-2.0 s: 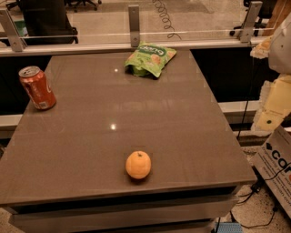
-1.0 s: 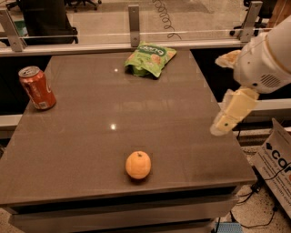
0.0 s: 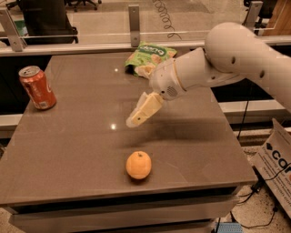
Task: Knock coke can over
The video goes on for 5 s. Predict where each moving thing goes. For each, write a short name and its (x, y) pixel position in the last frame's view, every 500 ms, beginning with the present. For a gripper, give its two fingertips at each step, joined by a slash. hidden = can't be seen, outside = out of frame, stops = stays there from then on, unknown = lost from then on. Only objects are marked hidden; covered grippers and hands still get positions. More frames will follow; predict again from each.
red coke can: (38, 88) (38, 88) (38, 88) (38, 88) (38, 88) (38, 88) (38, 88) (38, 88) (37, 88) (38, 85) (41, 80)
robot gripper: (129, 124)/(136, 70) (99, 124)/(109, 74) (85, 121)/(97, 73) (80, 118)/(93, 70) (74, 114)/(89, 67) (65, 110)/(80, 64) (55, 106)/(68, 63) (44, 106)/(57, 64) (30, 101)/(43, 69) (21, 94)/(34, 72) (25, 86)/(38, 68)

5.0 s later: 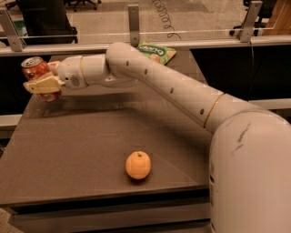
red coke can: (41, 80) (55, 76) (69, 73) (78, 72) (90, 82) (101, 93) (112, 102) (118, 106) (120, 106) (120, 106) (118, 110)
robot gripper: (25, 86)/(38, 68) (41, 84)/(50, 65) (57, 83)/(64, 63) (69, 84)/(74, 64) (83, 95)/(87, 74) (96, 107)/(99, 85) (107, 118)/(110, 95) (113, 122)/(115, 98) (116, 122)/(118, 99) (116, 123)/(118, 95) (116, 128)/(118, 87)

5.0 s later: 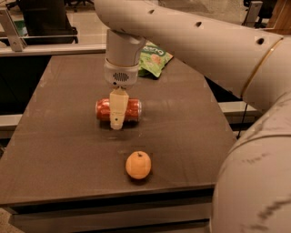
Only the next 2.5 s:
robot gripper: (116, 128)/(118, 87) (117, 129)/(119, 79) (121, 127)/(119, 73) (136, 122)/(141, 67) (154, 120)/(166, 64) (168, 121)/(185, 63)

